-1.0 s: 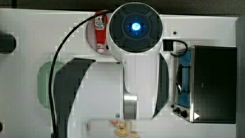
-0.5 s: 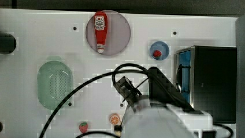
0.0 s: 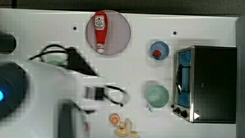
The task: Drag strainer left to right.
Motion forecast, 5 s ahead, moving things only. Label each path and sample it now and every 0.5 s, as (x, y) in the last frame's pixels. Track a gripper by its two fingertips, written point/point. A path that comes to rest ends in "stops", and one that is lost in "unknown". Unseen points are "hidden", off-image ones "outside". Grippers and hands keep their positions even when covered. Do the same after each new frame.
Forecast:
green oval strainer: (55, 85) (55, 85) (55, 85) (55, 85) (56, 84) (57, 84) (62, 82) (75, 82) (87, 83) (104, 85) (120, 85)
gripper: (93, 99)/(76, 78) (51, 103)/(41, 84) (42, 97)/(38, 79) (57, 91)/(57, 76) (68, 92)/(69, 77) (66, 90)/(67, 74) (74, 89)/(76, 74) (87, 89)/(89, 74) (98, 92)/(100, 76) (114, 91)/(115, 76) (130, 91)/(131, 76)

